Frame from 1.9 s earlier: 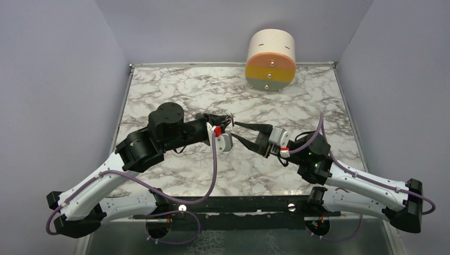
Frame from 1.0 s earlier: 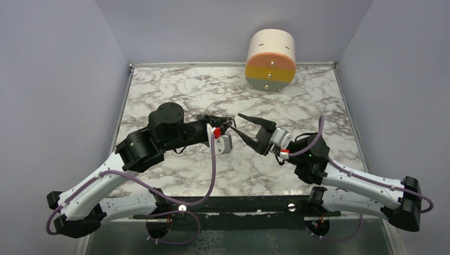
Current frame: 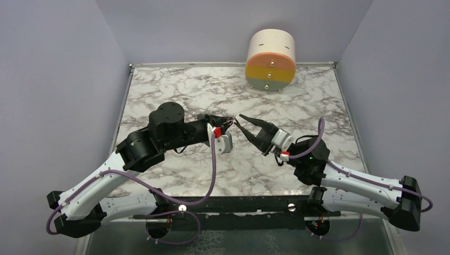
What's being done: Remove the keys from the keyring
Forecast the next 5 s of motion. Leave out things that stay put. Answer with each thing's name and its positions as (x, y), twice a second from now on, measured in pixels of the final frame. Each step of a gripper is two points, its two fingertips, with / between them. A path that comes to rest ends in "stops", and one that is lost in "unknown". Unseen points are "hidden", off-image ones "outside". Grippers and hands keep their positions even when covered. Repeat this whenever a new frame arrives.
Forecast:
keyring with keys and red grip: (224, 120) (225, 120) (225, 120) (226, 119) (225, 117) (224, 115) (222, 113) (220, 112) (221, 114) (222, 116) (221, 119)
robot's left gripper: (233, 120)/(234, 122) (235, 121)/(235, 123) (235, 121)/(235, 124) (235, 120)/(235, 122) (233, 114)/(234, 117) (232, 112)/(233, 114) (231, 107)/(232, 110) (226, 105)/(227, 107) (227, 105)/(228, 108) (231, 110)/(232, 113) (230, 112)/(231, 114)
robot's right gripper: (235, 120)/(240, 114) (236, 119)/(240, 113) (235, 117)/(236, 116) (241, 118)/(242, 117) (238, 121)/(239, 120) (236, 122)/(236, 121) (232, 124)/(232, 123) (224, 122)/(225, 121) (235, 129)/(239, 119) (253, 111)/(255, 109) (253, 103)/(258, 96)

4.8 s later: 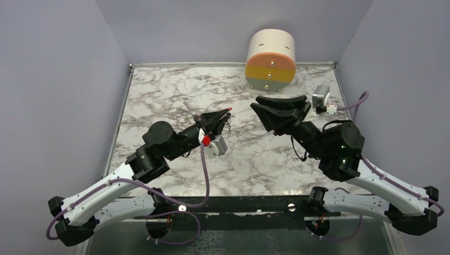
robot's right gripper: (252, 103)/(256, 97) (223, 112)/(228, 106) (236, 96)/(239, 91) (247, 101)/(247, 99) (250, 116)/(248, 109) (239, 123)/(237, 118) (237, 122)/(234, 117) (236, 122)/(234, 116) (235, 121)/(234, 117) stops

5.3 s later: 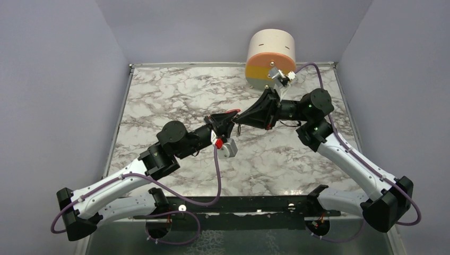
keyring with keys and red grip: (230, 118) (229, 114) (235, 112) (251, 114) (249, 113) (251, 112) (248, 109) (249, 107) (250, 108) (246, 108) (244, 109)
robot's left gripper: (238, 112)/(239, 114) (227, 99)/(236, 115) (224, 102)/(228, 108) (220, 99)/(229, 110) (255, 123)/(257, 127) (265, 123)/(268, 127) (234, 104)/(241, 108) (239, 105)/(246, 110) (254, 111)/(259, 116) (252, 109)/(256, 112) (248, 106)/(253, 109)
robot's right gripper: (236, 119)/(236, 119) (239, 115)/(239, 115) (242, 100)/(242, 100) (249, 96)/(250, 96) (250, 97)/(251, 97) (251, 97)/(251, 97) (256, 93)/(256, 93) (256, 90)/(257, 90) (253, 90)/(253, 90) (248, 93)/(249, 92) (248, 93)/(248, 93)

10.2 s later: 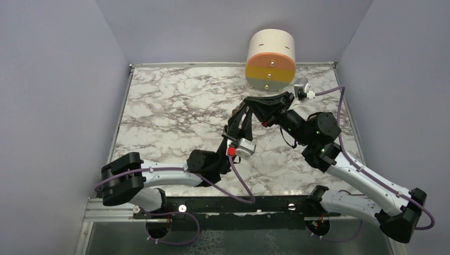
keyring with keys and red grip: (241, 111) (240, 111) (229, 110) (218, 109) (213, 110) (219, 117) (222, 123) (222, 136) (223, 145) (225, 143) (231, 141)
robot's left gripper: (249, 103)/(253, 105) (250, 103)/(254, 106) (249, 100)/(250, 101) (233, 102)/(233, 102) (224, 104)/(224, 104) (227, 106)/(228, 106) (223, 103)/(223, 103) (222, 128)/(222, 128) (220, 138)/(220, 138) (225, 137)/(225, 137) (223, 141)/(223, 141)
robot's right gripper: (245, 98)/(246, 97) (244, 99)/(245, 99) (244, 101)/(244, 100) (243, 101)/(243, 100) (243, 98)/(244, 97) (243, 98)/(244, 98) (247, 120)/(253, 115) (242, 125)/(253, 111) (231, 144)/(234, 126) (224, 143)/(224, 138) (232, 135)/(233, 134)

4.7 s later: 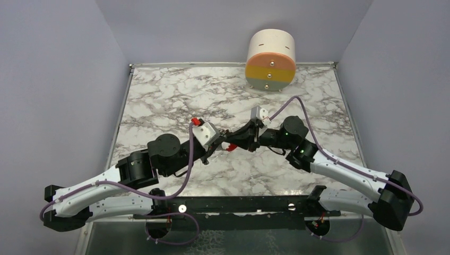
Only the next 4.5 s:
keyring with keys and red grip: (226, 142) (233, 140) (233, 138) (235, 134) (233, 134) (232, 133) (233, 133) (236, 133) (233, 138) (231, 142)
robot's left gripper: (225, 138)/(225, 138) (224, 143)/(224, 143) (226, 143)/(226, 143) (221, 136)/(222, 136) (220, 135)/(220, 135) (218, 130)/(218, 130) (222, 122)/(222, 122) (233, 113)/(233, 113) (242, 90)/(246, 96) (220, 105)/(221, 105)
robot's right gripper: (225, 137)/(225, 136) (233, 136)/(233, 135) (234, 133)/(235, 132) (238, 131)/(238, 130) (238, 131)/(238, 130) (236, 132)/(237, 130) (236, 133)/(236, 131) (236, 130)/(237, 129) (232, 142)/(233, 141) (232, 140)/(232, 139)

